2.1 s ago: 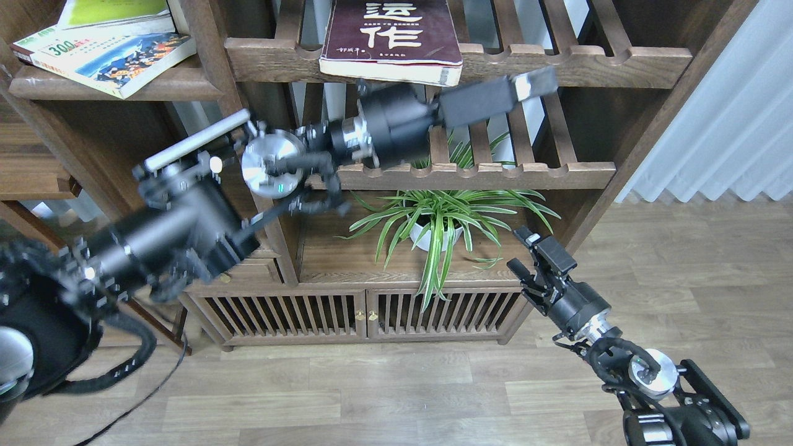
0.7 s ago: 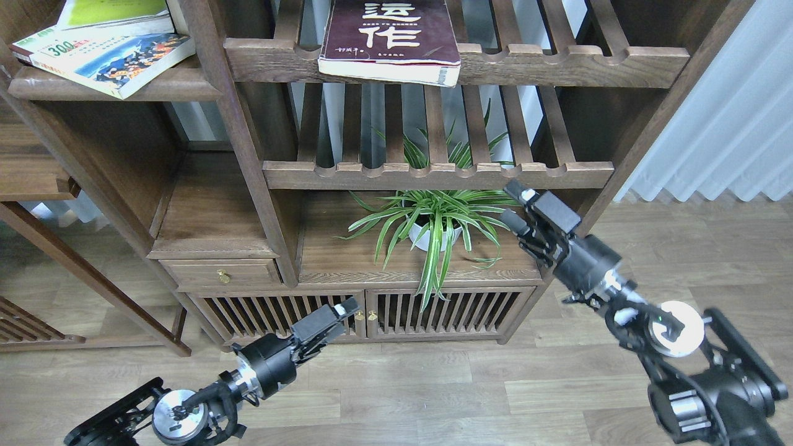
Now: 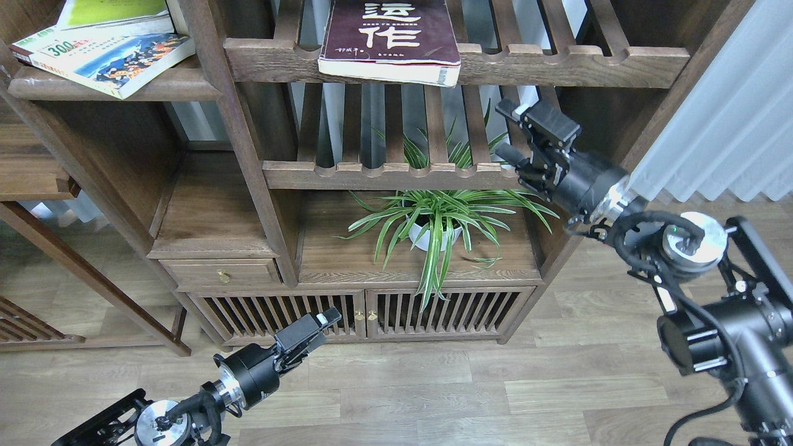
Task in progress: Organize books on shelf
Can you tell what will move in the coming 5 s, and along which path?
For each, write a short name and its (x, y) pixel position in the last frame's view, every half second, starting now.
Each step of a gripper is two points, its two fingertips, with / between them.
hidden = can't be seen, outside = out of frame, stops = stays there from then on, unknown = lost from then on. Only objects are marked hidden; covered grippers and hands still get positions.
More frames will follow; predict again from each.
maroon book with white Chinese characters: (392, 27) (392, 27) (392, 27) (392, 27) (392, 27) (392, 24) (378, 16) (387, 6) (436, 1) (503, 6) (561, 14)
robot's left gripper: (321, 307)/(351, 350) (319, 309)/(349, 351) (316, 306)/(347, 348) (310, 309)/(341, 350) (309, 308)/(341, 348) (306, 307)/(338, 348) (306, 307)/(337, 348) (304, 307)/(335, 347) (299, 297)/(331, 337) (297, 245)/(335, 281) (340, 174)/(383, 218)
robot's right gripper: (520, 97)/(475, 136) (485, 65)/(438, 104) (438, 62)/(390, 102) (420, 45)/(372, 88) (436, 49)/(390, 88) (439, 36)/(397, 70) (410, 23)/(396, 36) (411, 21)/(409, 23) outside (575, 14)/(572, 16) (592, 51)/(589, 52)

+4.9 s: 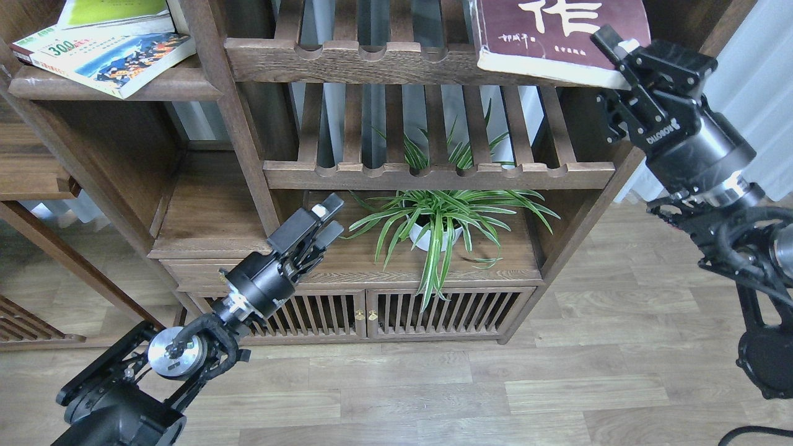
maroon book with white Chinese characters: (560, 10) (548, 69) (524, 104) (507, 105) (479, 94) (442, 95) (432, 112) (436, 100) (452, 89) (456, 89) (443, 82)
robot's left gripper: (332, 188)/(374, 230) (359, 139)/(406, 187) (366, 97)/(416, 146) (376, 78)/(428, 130) (378, 69)/(430, 122) (380, 55)/(433, 111) (387, 57)/(436, 113) (373, 49)/(425, 102) (390, 71)/(412, 94) (393, 83)/(393, 84) (370, 82)/(418, 135)
robot's right gripper: (588, 40)/(586, 42) (577, 122)/(574, 123) (550, 141)/(547, 143) (540, 135)/(537, 136) (506, 122)/(503, 124) (468, 131)/(465, 134) (435, 144)/(432, 147) (455, 140)/(452, 143) (480, 124)/(477, 127) (471, 120)/(468, 123) (461, 109)/(458, 112)

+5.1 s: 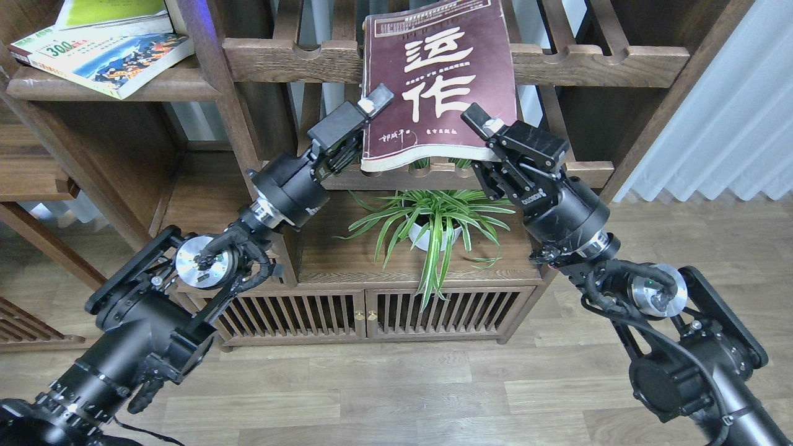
maroon book with white Chinese characters: (439, 79) (425, 78) (417, 75) (411, 72) (419, 81) (408, 127) (324, 167) (208, 136) (143, 72) (68, 23) (22, 9)
robot's left gripper: (361, 80)/(411, 132) (351, 70)/(401, 120) (359, 46)/(406, 94) (389, 57)/(392, 59) (407, 77)/(409, 79) (393, 120)/(394, 122) (288, 162)/(289, 164) (197, 132)/(199, 134) (121, 38)/(123, 42) outside outside
robot's right gripper: (461, 109)/(458, 112) (448, 106)/(445, 109) (430, 119)/(427, 121) (426, 118)/(423, 121) (448, 114)/(417, 143) (465, 171)/(429, 207) (459, 187)/(424, 221) (444, 202)/(408, 236) (445, 202)/(409, 237) (446, 205)/(411, 240) (442, 198)/(406, 234)

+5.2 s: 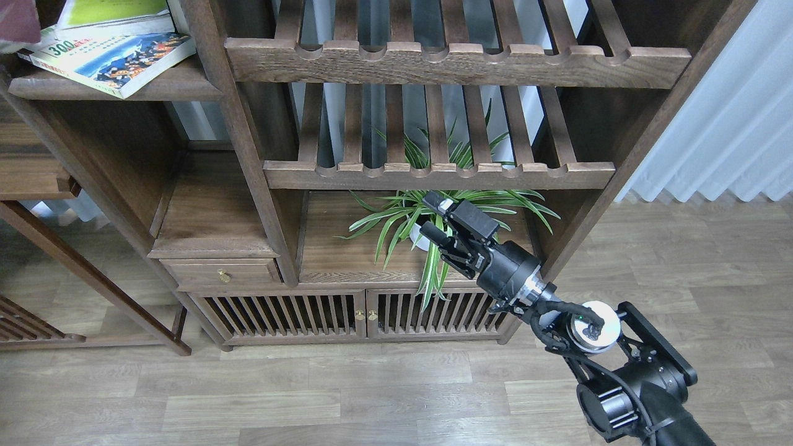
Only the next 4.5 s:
maroon book with white Chinese characters: (2, 4) (29, 1) (61, 0) (79, 33) (93, 75) stops
robot's left gripper: outside outside outside outside outside outside outside outside outside/(531, 35) (416, 97)/(450, 165)
robot's right gripper: (441, 194)/(405, 230) (444, 187)/(407, 223) (447, 187)/(410, 223) (447, 188)/(410, 223) (445, 190)/(409, 225) (445, 191)/(408, 226) (445, 196)/(409, 231) (454, 197)/(417, 233) (489, 174)/(449, 206) (497, 161)/(456, 194)

